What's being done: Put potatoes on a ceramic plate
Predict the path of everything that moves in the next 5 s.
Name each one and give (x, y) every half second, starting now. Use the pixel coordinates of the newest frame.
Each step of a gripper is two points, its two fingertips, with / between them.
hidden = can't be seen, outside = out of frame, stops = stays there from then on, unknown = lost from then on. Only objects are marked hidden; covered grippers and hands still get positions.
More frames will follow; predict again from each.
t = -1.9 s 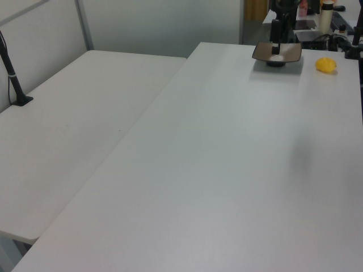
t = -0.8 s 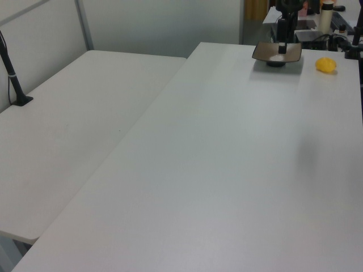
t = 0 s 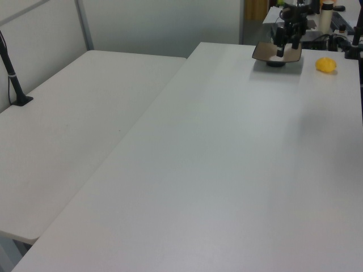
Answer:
yellow potato: (326, 65) (326, 65) (326, 65) (326, 65) (326, 65) (326, 65) (326, 64) (326, 62) (320, 54) (307, 43) (297, 39)
gripper: (295, 49)/(281, 57) (309, 36)/(292, 43) (322, 47)/(306, 56) (335, 50)/(319, 60) (337, 53)/(322, 62) (336, 56)/(320, 66) (335, 59)/(322, 68) (334, 60)/(324, 68) (327, 51)/(316, 58) (314, 40)/(301, 45) (305, 39)/(292, 42)

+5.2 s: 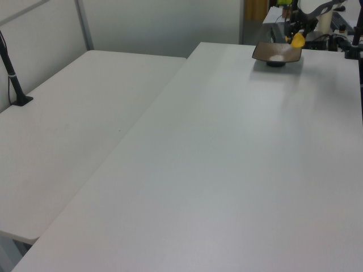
yellow potato: (295, 40) (288, 54) (277, 50) (285, 53) (279, 54) stops
gripper: (302, 39)/(290, 43) (302, 42)/(287, 46) (303, 41)/(287, 45) (303, 43)/(286, 47) (309, 42)/(292, 48) (308, 42)/(296, 50) (302, 46)/(292, 55) (293, 46)/(283, 56) (286, 53)/(278, 63) (278, 59)/(271, 69) (276, 58)/(269, 68)

